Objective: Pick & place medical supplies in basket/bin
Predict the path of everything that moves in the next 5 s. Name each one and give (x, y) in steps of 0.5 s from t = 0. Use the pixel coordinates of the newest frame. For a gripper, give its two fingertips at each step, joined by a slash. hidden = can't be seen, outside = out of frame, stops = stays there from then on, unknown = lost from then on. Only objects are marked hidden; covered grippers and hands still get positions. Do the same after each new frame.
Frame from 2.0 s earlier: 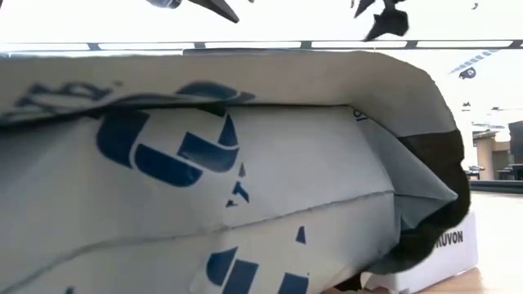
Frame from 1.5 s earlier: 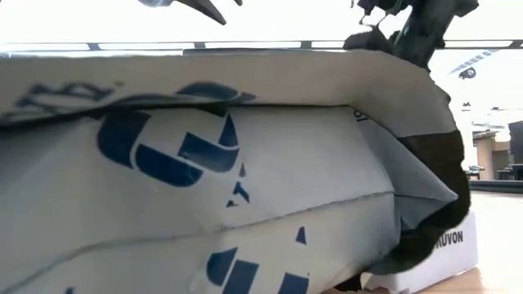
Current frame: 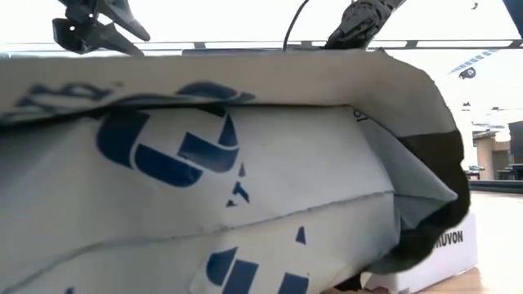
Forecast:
navy and white fabric basket: (290, 151) (290, 151) (290, 151) (313, 138) (320, 136) (312, 144) stops
robot's left gripper: (143, 44)/(150, 33) (147, 44)/(153, 33) (145, 46)/(151, 36) (133, 83)/(141, 73) (138, 92)/(146, 83) (144, 81)/(151, 71) (141, 86)/(148, 77) (141, 86)/(148, 77) (142, 86)/(149, 77) (141, 88)/(149, 78) (138, 129)/(154, 115)
robot's right gripper: (321, 191)/(354, 191) (312, 132)/(329, 137) (291, 21)/(307, 35) (359, 36)/(367, 49) outside outside outside outside outside (347, 9)/(358, 24) (298, 62)/(314, 73)

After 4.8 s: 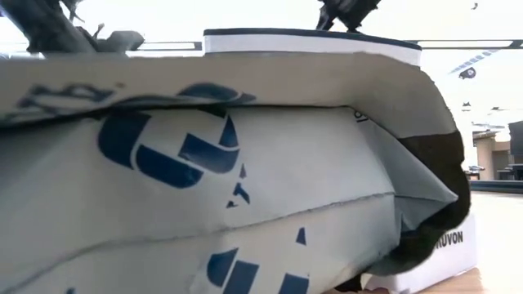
robot's left gripper: (127, 117)/(138, 108) (153, 154)/(176, 137) (159, 188)/(178, 182) (149, 83)/(151, 81) outside (229, 21)/(241, 5) (172, 3)/outside (138, 23)/outside (136, 21)/outside (136, 22)/outside (120, 59)/(128, 35)
robot's right gripper: (309, 46)/(320, 57) (295, 53)/(316, 61) (305, 34)/(327, 44) (308, 30)/(330, 40) (311, 25)/(333, 35) (330, 9)/(344, 22) outside/(358, 21) (367, 101)/(329, 115) (318, 196)/(296, 192) (319, 196)/(313, 196) (313, 3)/(314, 8)

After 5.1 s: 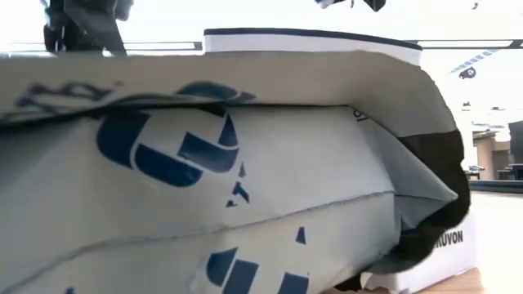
robot's left gripper: (115, 71)/(123, 47) (113, 114)/(130, 79) (132, 116)/(144, 83) (148, 136)/(168, 114) (107, 193)/(124, 193) (109, 121)/(115, 118) (150, 81)/(152, 72) (160, 137)/(145, 143) (156, 174)/(136, 179) (123, 140)/(110, 136) outside
robot's right gripper: (317, 2)/(319, 6) (309, 46)/(315, 54) (305, 29)/(316, 47) (336, 31)/(345, 49) (343, 26)/(348, 44) (338, 26)/(345, 41) stops

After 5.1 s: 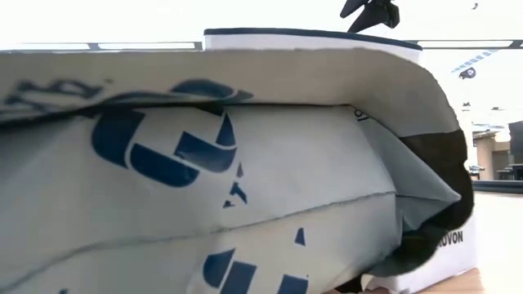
robot's left gripper: outside (259, 17)/(275, 10) outside (226, 86)/(228, 73) (229, 147)/(235, 151) (220, 145)/(221, 146) outside (266, 8)/(269, 7) outside outside (161, 5)/outside
robot's right gripper: (341, 19)/(347, 35) outside/(393, 19) (404, 29)/(408, 45) (395, 33)/(399, 50) (396, 32)/(399, 49) (397, 35)/(400, 50) (396, 36)/(400, 51) (391, 30)/(396, 46) outside/(402, 5) (429, 82)/(407, 95) (324, 132)/(312, 126)

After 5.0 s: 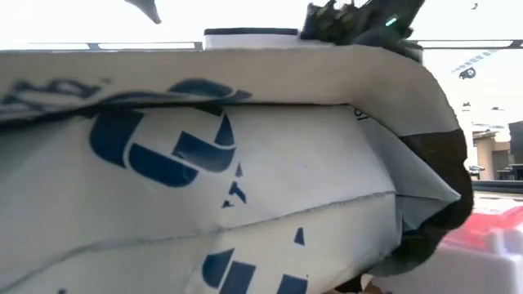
navy and white fabric basket: (312, 144) (302, 148) stops
flat white packet: hidden hidden hidden (273, 27) (304, 29) hidden hidden hidden hidden hidden hidden
robot's left gripper: (161, 5)/outside (153, 11)/outside (150, 12)/outside (149, 4)/outside (146, 64)/(165, 51) (145, 100)/(157, 86) (150, 118)/(147, 112) (154, 166)/(151, 165) (168, 196)/(169, 200) (151, 148)/(151, 148) outside
robot's right gripper: (324, 132)/(312, 126) (281, 190)/(279, 178) (297, 181)/(295, 179) outside/(281, 2) (306, 40)/(314, 44) (305, 24)/(318, 37) outside outside/(334, 4) outside/(332, 7) outside/(331, 6) outside

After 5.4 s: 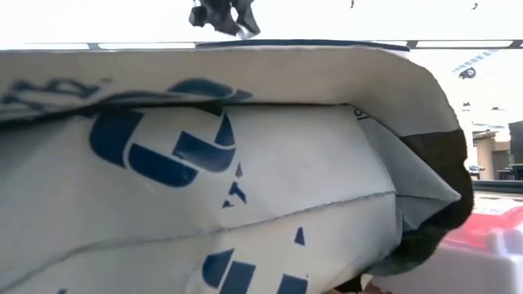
robot's left gripper: (249, 28)/(257, 24) outside outside outside (103, 3)/outside (99, 37)/outside (92, 122)/(117, 81) (92, 174)/(123, 126) (105, 177)/(127, 139) (108, 175)/(123, 139) (139, 79)/(153, 19)
robot's right gripper: outside outside outside outside outside outside outside outside outside/(360, 12) outside outside/(413, 36)

